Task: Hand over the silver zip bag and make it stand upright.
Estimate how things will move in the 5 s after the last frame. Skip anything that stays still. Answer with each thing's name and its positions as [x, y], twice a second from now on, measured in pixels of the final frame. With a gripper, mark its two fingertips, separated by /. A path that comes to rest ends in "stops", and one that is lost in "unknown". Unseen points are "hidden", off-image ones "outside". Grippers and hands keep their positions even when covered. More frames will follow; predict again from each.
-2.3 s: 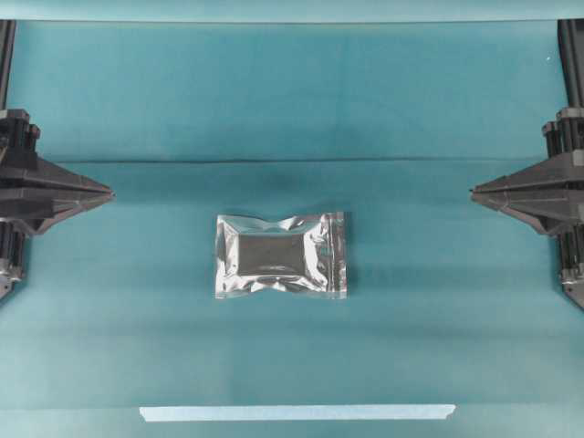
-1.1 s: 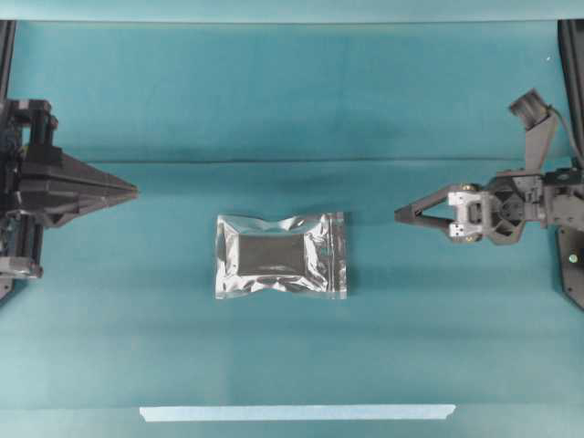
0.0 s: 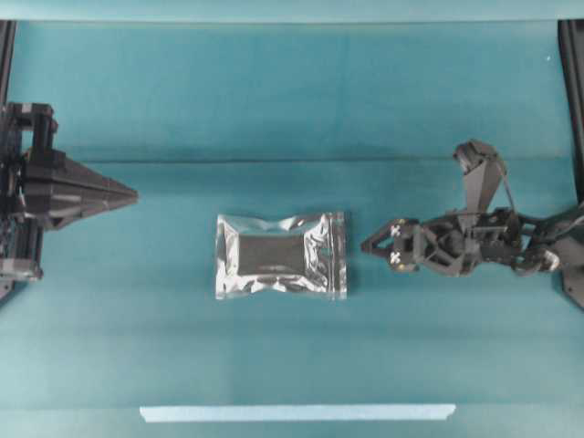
silver zip bag: [281, 255] [281, 255] [281, 255] [281, 255] [281, 255] [281, 255] [277, 256] [273, 256] [273, 262] [284, 255] [295, 244]
robot's left gripper: [138, 195]/[138, 195] [135, 197]/[135, 197] [129, 197]/[129, 197] [128, 197]/[128, 197] [124, 197]/[124, 197] [123, 195]/[123, 195] [123, 194]/[123, 195] [124, 189]/[124, 189] [127, 195]/[127, 195] stops
robot's right gripper: [358, 244]/[392, 247] [335, 246]/[369, 252] [317, 248]/[352, 254] [307, 248]/[342, 255] [303, 249]/[337, 255] [321, 251]/[326, 252] [325, 248]/[328, 249] [312, 248]/[316, 248] [299, 250]/[302, 248] [291, 234]/[293, 230] [297, 224]/[299, 219]

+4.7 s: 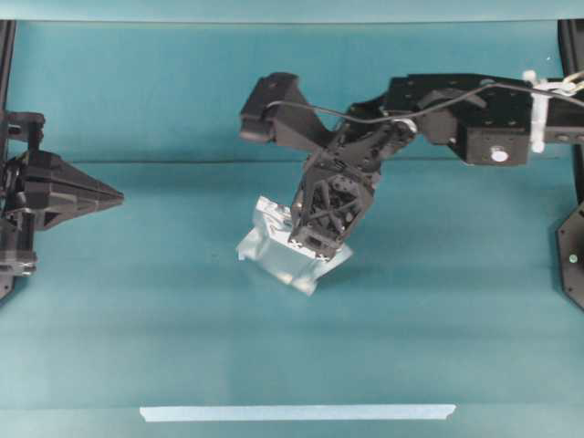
silver zip bag: [292, 248] [297, 241] [301, 230] [302, 232] [304, 232] [304, 232] [307, 233] [303, 233] [303, 236] stops
robot's left gripper: [127, 197]/[127, 197] [127, 197]/[127, 197] [127, 197]/[127, 197] [139, 205]/[139, 205] [149, 207]/[149, 207] [153, 199]/[153, 199] [158, 204]/[158, 204] [178, 210]/[178, 210] [186, 211]/[186, 211] [206, 222]/[206, 222] [208, 210]/[208, 210]
robot's right gripper: [295, 227]/[297, 223] [298, 224]/[298, 219] [305, 211]/[305, 206] [300, 214]/[300, 209] [305, 211]/[304, 205] [304, 211]/[303, 206] [305, 209]/[304, 203] [299, 207]/[298, 201] [300, 212]/[298, 207] [300, 217]/[298, 211] [301, 220]/[299, 214]

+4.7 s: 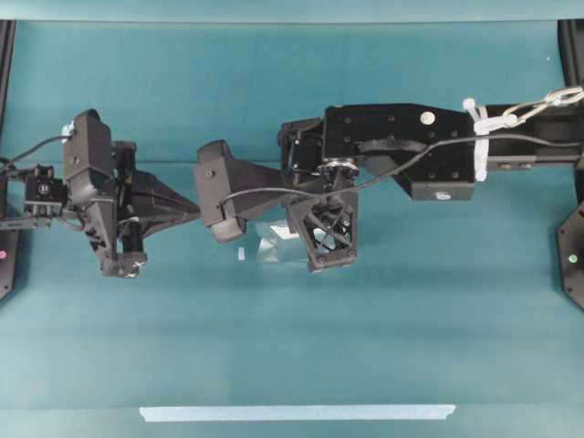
robot's left gripper: [208, 209]/[208, 209] [214, 212]/[214, 212] [224, 210]/[224, 210] [228, 205]/[228, 205] [220, 194]/[221, 196] [225, 194]/[229, 248] [243, 210]/[245, 266] [263, 201]/[266, 258] [281, 204]/[286, 259] [300, 199]/[306, 253] [308, 212]/[312, 255]

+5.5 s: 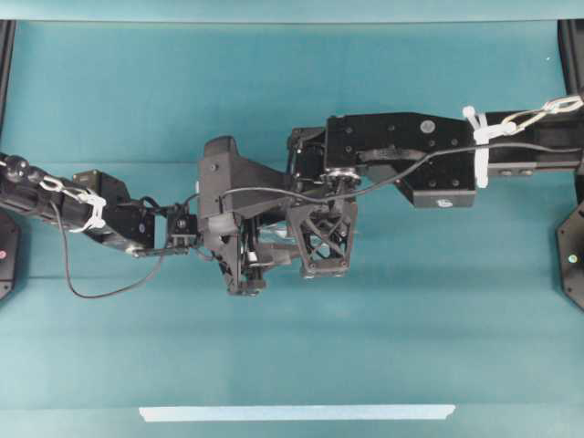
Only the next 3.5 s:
robot's left gripper: [317, 215]/[321, 250] [320, 233]/[321, 250] [317, 235]/[319, 251] [315, 236]/[317, 253] stops
robot's right gripper: [302, 226]/[302, 220] [304, 226]/[303, 220] [307, 226]/[307, 220] [303, 249]/[303, 192] [328, 241]/[333, 175] [350, 238]/[354, 171] [355, 240]/[358, 173] [361, 240]/[364, 173]

